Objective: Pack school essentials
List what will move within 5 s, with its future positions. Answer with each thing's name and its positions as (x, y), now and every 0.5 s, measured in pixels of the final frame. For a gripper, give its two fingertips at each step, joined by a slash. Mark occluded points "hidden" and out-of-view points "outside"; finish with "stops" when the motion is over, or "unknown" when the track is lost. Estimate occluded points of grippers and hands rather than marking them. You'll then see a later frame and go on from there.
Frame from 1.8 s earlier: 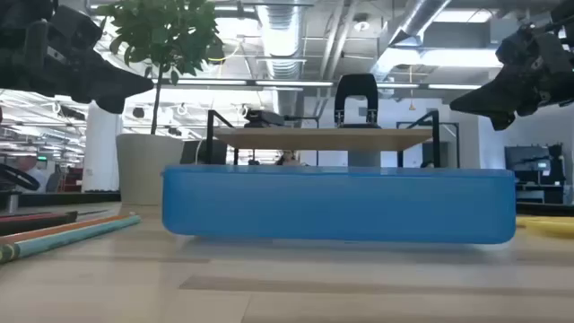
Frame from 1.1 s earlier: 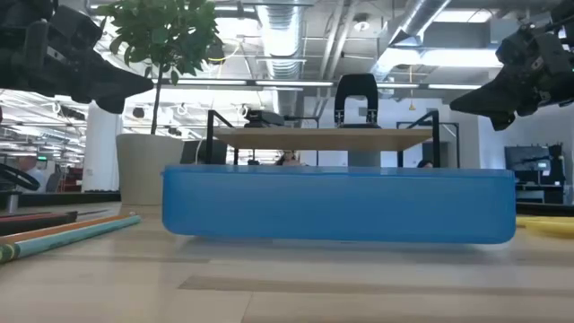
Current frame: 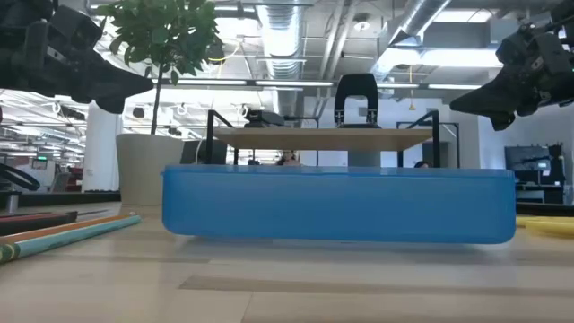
robot's left gripper: (151, 86)/(151, 86) (151, 86)/(151, 86) (151, 86)/(151, 86) (152, 86)/(152, 86) (136, 78)/(136, 77) (117, 133)/(117, 133) (83, 144)/(83, 143) (31, 187)/(27, 179) (46, 207)/(64, 192) (58, 224)/(79, 216) (63, 227)/(81, 224)

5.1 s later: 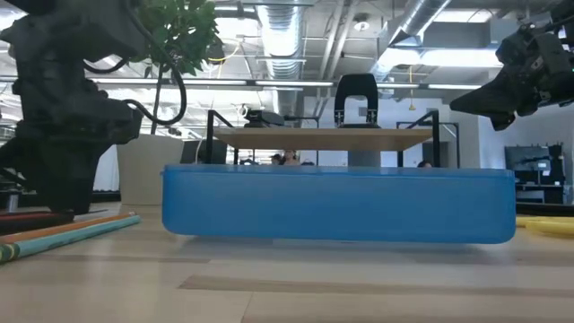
red and black scissors: (31, 221) (37, 213) (56, 186) (67, 178) (136, 141) (215, 111) (284, 92) (276, 102) (256, 117) (253, 129) (242, 154)
blue plastic pencil box: (339, 204) (339, 204) (339, 204) (339, 204) (339, 204) (339, 204) (339, 204) (336, 203) (333, 203) (333, 203) (323, 215)
teal pencil: (65, 238) (65, 238) (65, 238) (65, 238) (78, 237) (85, 236) stops
orange pencil: (59, 231) (59, 231) (59, 231) (59, 231) (81, 231) (91, 231) stops
robot's left gripper: (72, 225)/(86, 223) (100, 221)/(101, 221) (126, 191)/(126, 191) (139, 160)/(139, 160) (162, 100)/(162, 100) (207, 14)/(207, 14) (279, 2)/(279, 2) (296, 48)/(296, 48) (259, 49)/(259, 49) (262, 39)/(262, 39) (271, 89)/(270, 88)

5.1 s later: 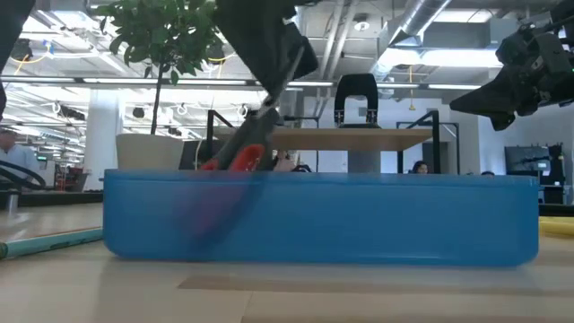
red and black scissors: (240, 157) (240, 222) stops
robot's left gripper: (276, 89)/(274, 86) (286, 35)/(265, 10) outside outside outside outside outside outside outside outside outside
robot's right gripper: (450, 106)/(449, 108) (450, 106)/(449, 108) (450, 106)/(449, 108) (450, 106)/(449, 108) (450, 106)/(449, 108) (450, 106)/(449, 108) (450, 106)/(449, 108) (450, 106)/(449, 107) (445, 56)/(444, 59) (436, 14)/(434, 19) (383, 11)/(381, 16)

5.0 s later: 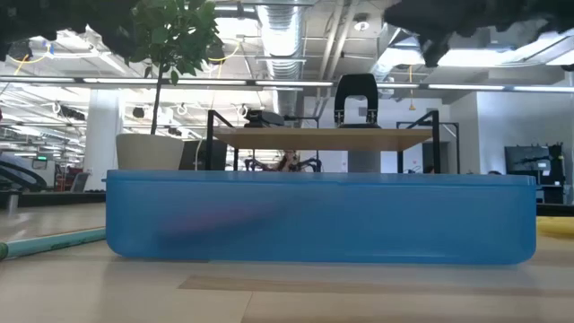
red and black scissors: (240, 222) (240, 222) (240, 222) (249, 220) (254, 220) (254, 221) (254, 221) (249, 225) (244, 226) (266, 227) (287, 228)
blue plastic pencil box: (321, 217) (321, 217) (321, 217) (334, 215) (341, 216) (342, 217) (342, 217) (359, 225) (357, 227) (365, 222) (372, 217)
robot's right gripper: (383, 11)/(381, 16) (337, 69)/(331, 83) (330, 169)/(327, 165) (349, 185)/(344, 178) (366, 163)/(355, 159) (368, 164)/(363, 161) (376, 192)/(369, 186) (420, 190)/(403, 185) (400, 180)/(391, 179) (408, 130)/(392, 143) (417, 198)/(412, 198)

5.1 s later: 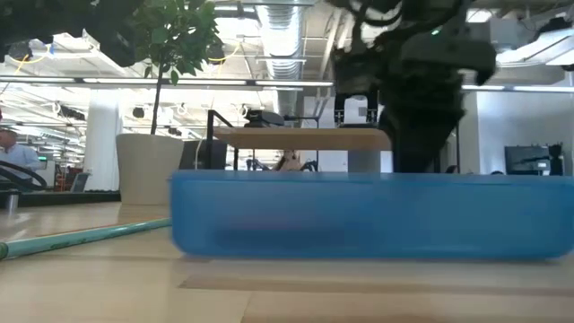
yellow highlighter: hidden hidden hidden (546, 220) (540, 214) (515, 196) (418, 132) hidden hidden hidden hidden
robot's right gripper: (404, 197)/(400, 198) (406, 128)/(402, 132) (532, 180)/(526, 180) (549, 221)/(537, 211) (552, 241)/(542, 235) (525, 202)/(524, 202) (418, 110)/(416, 112) (383, 171)/(380, 170) (388, 177)/(375, 175) (470, 122)/(460, 125) outside

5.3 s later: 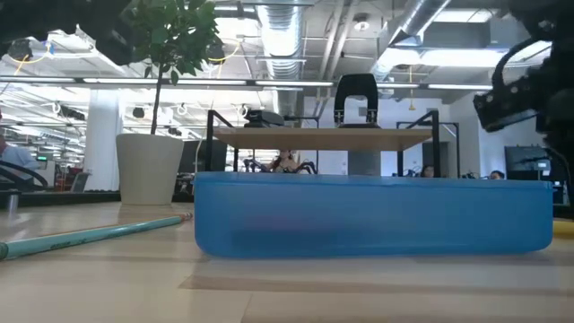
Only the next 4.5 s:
yellow highlighter: (567, 229) (549, 210) (531, 191) (387, 99) (365, 161) hidden hidden hidden hidden hidden
robot's right gripper: outside outside (488, 193)/(488, 193) (360, 90)/(359, 92) (350, 167)/(345, 165) (363, 140)/(347, 139) (559, 48)/(514, 70) outside outside outside

